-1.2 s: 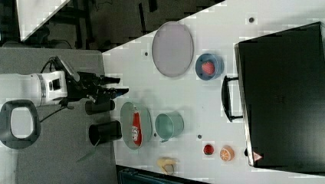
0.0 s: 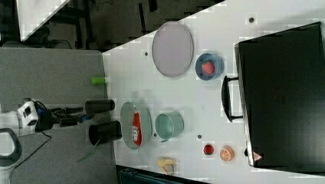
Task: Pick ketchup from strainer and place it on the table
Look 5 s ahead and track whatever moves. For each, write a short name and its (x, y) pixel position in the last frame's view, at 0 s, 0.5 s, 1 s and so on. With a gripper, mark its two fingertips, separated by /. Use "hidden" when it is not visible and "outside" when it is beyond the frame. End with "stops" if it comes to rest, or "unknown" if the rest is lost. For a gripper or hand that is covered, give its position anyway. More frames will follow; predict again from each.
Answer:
red ketchup bottle: (137, 128) (137, 128) (137, 128) (136, 128) (136, 129) (135, 130) (127, 127) (114, 120) (101, 114) (114, 100) (141, 91)
black robot gripper: (93, 116)/(83, 109) (92, 134)/(82, 136) (116, 133)/(107, 135) (131, 133)/(123, 133) (135, 132)/(127, 133) (138, 132)/(132, 132) (132, 129)/(126, 128) (119, 123)/(112, 121) (106, 117)/(98, 115) (119, 105)/(111, 101) (146, 98)/(139, 93)

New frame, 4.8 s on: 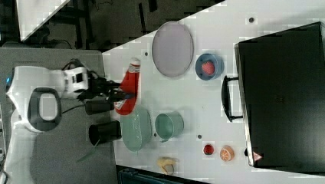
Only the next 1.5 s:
red ketchup bottle: (128, 89) (160, 94) (181, 100) (197, 106)
black robot gripper: (134, 96)/(126, 91) (164, 101)/(158, 96) (182, 106)/(176, 101) (195, 110)/(188, 108)

